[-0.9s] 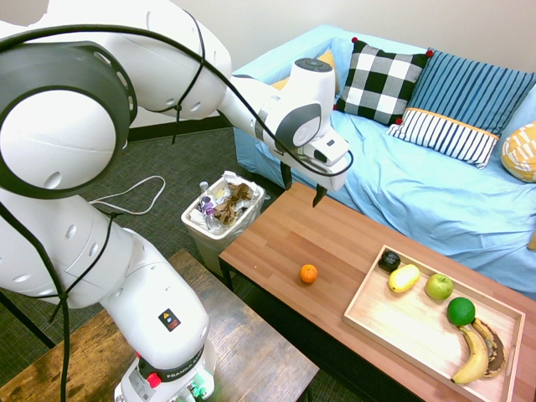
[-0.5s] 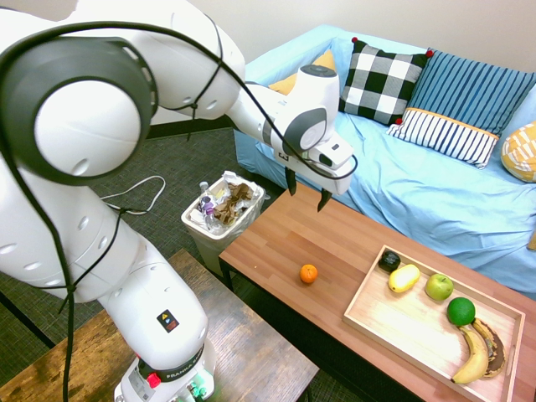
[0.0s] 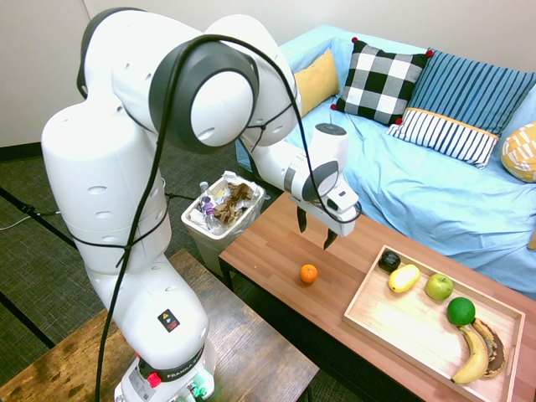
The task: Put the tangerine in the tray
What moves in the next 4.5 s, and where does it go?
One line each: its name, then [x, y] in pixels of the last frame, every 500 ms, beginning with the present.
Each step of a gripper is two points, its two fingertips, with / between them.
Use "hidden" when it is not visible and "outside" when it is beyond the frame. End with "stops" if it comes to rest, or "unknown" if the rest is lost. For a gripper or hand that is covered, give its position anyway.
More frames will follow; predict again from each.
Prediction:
orange tangerine: [308, 274] [308, 274] [308, 274] [308, 274] [326, 271] [360, 265] [400, 292] [414, 316] [411, 317] [410, 316]
gripper: [326, 245]/[306, 230] [323, 271]/[304, 254] [318, 279]/[300, 262] [317, 281]/[299, 265] [313, 278]/[302, 267] [345, 263]/[335, 254] [411, 300]/[401, 288] [421, 329]/[413, 316] [414, 321]/[407, 309] [416, 323]/[405, 307]

